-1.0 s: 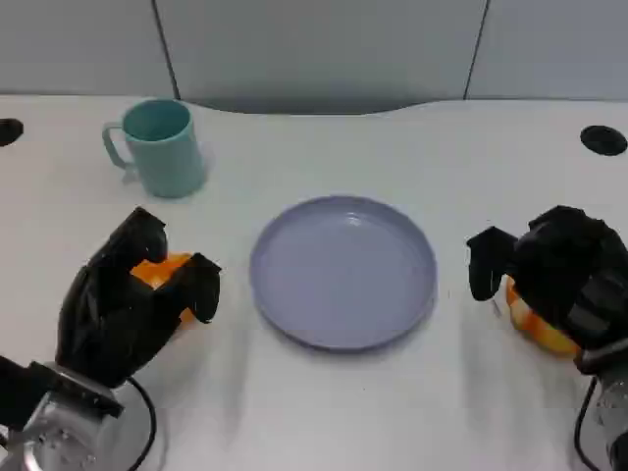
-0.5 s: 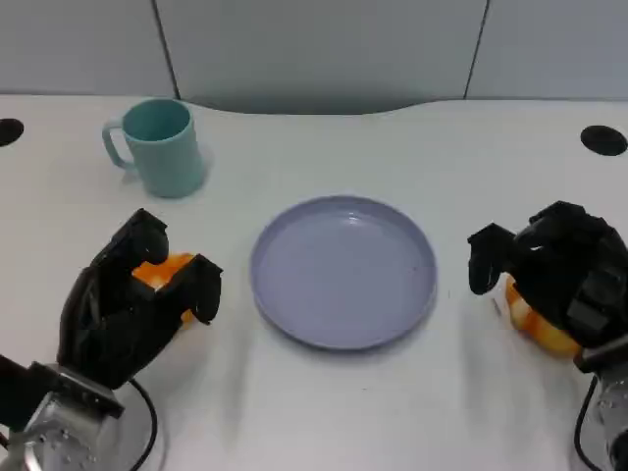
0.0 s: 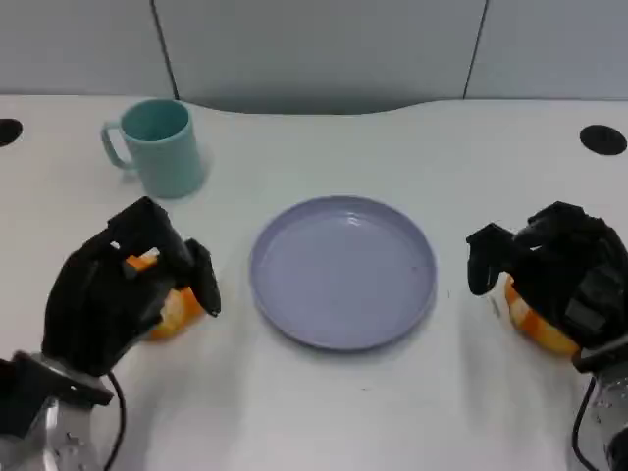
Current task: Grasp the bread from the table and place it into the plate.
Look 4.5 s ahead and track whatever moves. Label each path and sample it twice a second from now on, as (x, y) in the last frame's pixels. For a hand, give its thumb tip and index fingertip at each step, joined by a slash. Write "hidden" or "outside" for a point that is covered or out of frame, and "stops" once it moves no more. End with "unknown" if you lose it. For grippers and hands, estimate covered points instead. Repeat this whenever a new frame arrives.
orange striped bread roll: (163, 295) (163, 295) (160, 295) (155, 294) (150, 293) (164, 236) (245, 190) (329, 208) (366, 260) (383, 308)
left black robot hand: (214, 312)/(182, 282) (200, 283)/(185, 191) (192, 276)/(189, 169) (189, 283)/(193, 192) (185, 291)/(197, 215) (194, 253)/(214, 169) (272, 215)/(294, 118) (355, 231)/(380, 138) (343, 236)/(359, 142) (296, 221)/(298, 121)
right black robot hand: (478, 290)/(516, 259) (480, 286)/(517, 255) (482, 287)/(518, 256) (485, 291)/(521, 259) (488, 296)/(523, 263) (488, 288)/(525, 257) (487, 278)/(528, 250) (486, 276)/(530, 250) (477, 267)/(520, 243) (466, 254)/(506, 232)

